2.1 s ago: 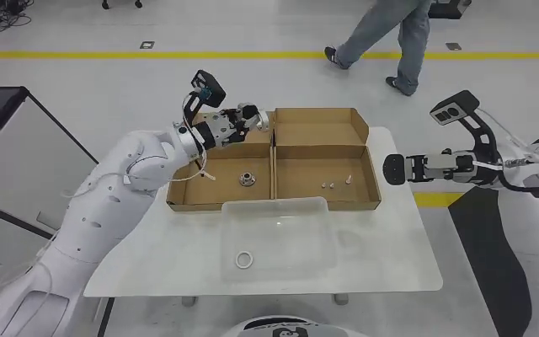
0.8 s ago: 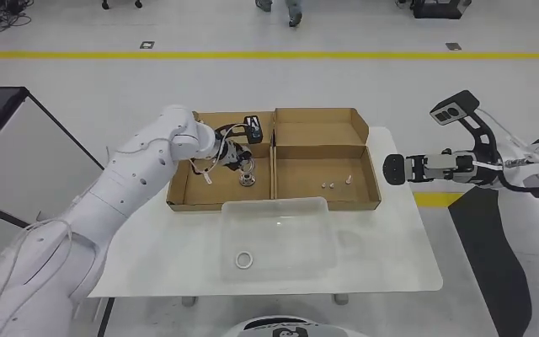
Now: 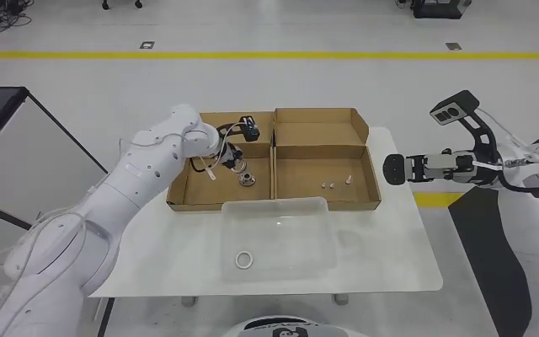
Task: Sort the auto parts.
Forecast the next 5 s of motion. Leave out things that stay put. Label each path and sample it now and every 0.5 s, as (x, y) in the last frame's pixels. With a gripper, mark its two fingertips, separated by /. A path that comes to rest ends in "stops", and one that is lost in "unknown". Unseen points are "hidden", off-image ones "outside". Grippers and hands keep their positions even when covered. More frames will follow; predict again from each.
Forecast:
white ring: (239, 166) (232, 170) (228, 173) (228, 177) (230, 181) (230, 181) (230, 181) (230, 181) (230, 181) hidden hidden
robot's left gripper: (237, 160)/(237, 160) (230, 166)/(230, 166) (225, 168)/(226, 168) (224, 171)/(225, 174) (215, 154)/(233, 184) (211, 137)/(230, 169) (231, 129)/(242, 166) (240, 135)/(250, 174) (254, 137)/(263, 178) (271, 181)/(273, 233) (271, 203)/(267, 257)

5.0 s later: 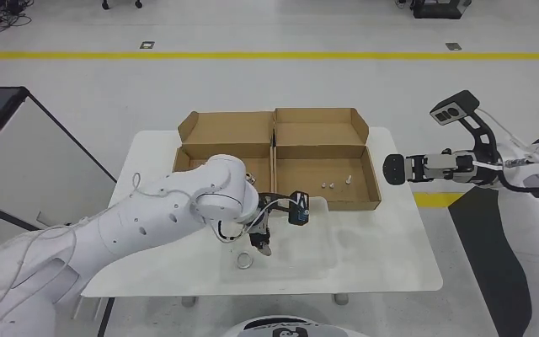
white ring: (244, 259) (244, 259) (244, 259) (244, 259) (244, 260) (248, 258) (252, 253) stops
robot's left gripper: (271, 203)/(267, 257) (264, 213)/(258, 266) (258, 222)/(257, 266) (251, 234)/(252, 273) (243, 236)/(246, 269) (248, 237)/(249, 264) (256, 234)/(257, 256) (248, 229)/(249, 250) (250, 232)/(251, 250) (251, 233)/(252, 250) (252, 242)/(253, 244)

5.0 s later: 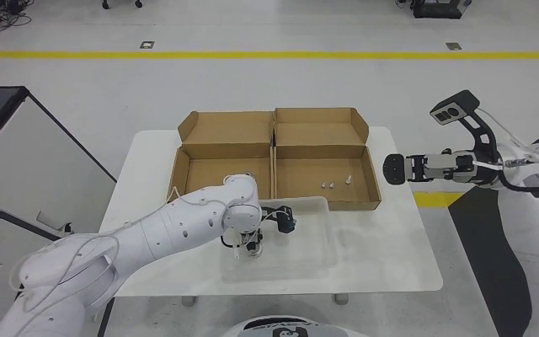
white ring: (253, 249) (273, 248) (273, 219) (279, 198) (281, 193) (269, 162) (234, 143) (269, 160) (233, 161) (165, 153) (220, 133)
robot's left gripper: (252, 242)/(253, 244) (273, 240)/(273, 241) (282, 210)/(282, 211) (278, 191)/(278, 192) (287, 184)/(287, 184) (280, 147)/(279, 148) (253, 125)/(252, 126) (280, 145)/(279, 146) (253, 141)/(252, 142) (190, 132)/(189, 133) (238, 116)/(238, 116)

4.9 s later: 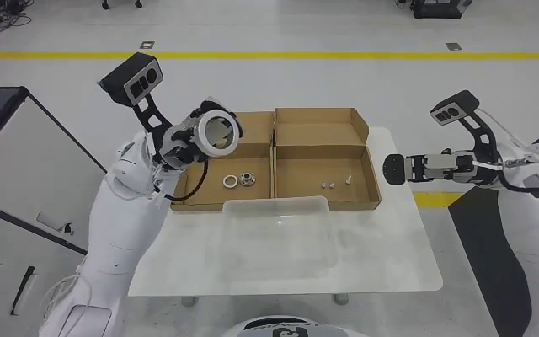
white ring: (217, 133) (231, 135) (199, 130) (199, 130) (227, 103) (225, 120) (222, 136) (221, 154) (217, 167) (208, 172) (204, 176)
robot's left gripper: (232, 117)/(231, 118) (245, 119)/(244, 119) (216, 113)/(215, 114) (216, 113)/(215, 114) (236, 95)/(236, 95) (233, 114)/(233, 114) (219, 125)/(219, 126) (217, 151)/(217, 151) (213, 166)/(213, 166) (204, 169)/(204, 170) (200, 174)/(200, 174)

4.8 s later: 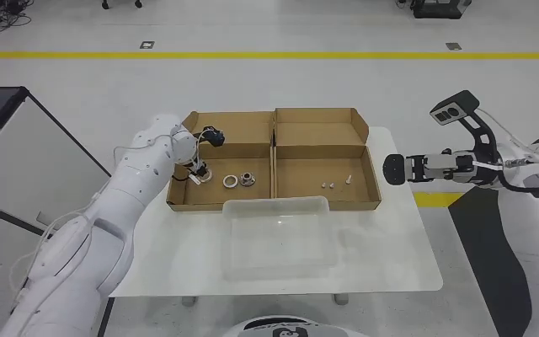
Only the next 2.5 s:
robot's left gripper: (201, 173)/(201, 173) (200, 175)/(201, 176) (194, 162)/(212, 180) (206, 130)/(233, 156) (227, 118)/(251, 159) (234, 131)/(242, 197)

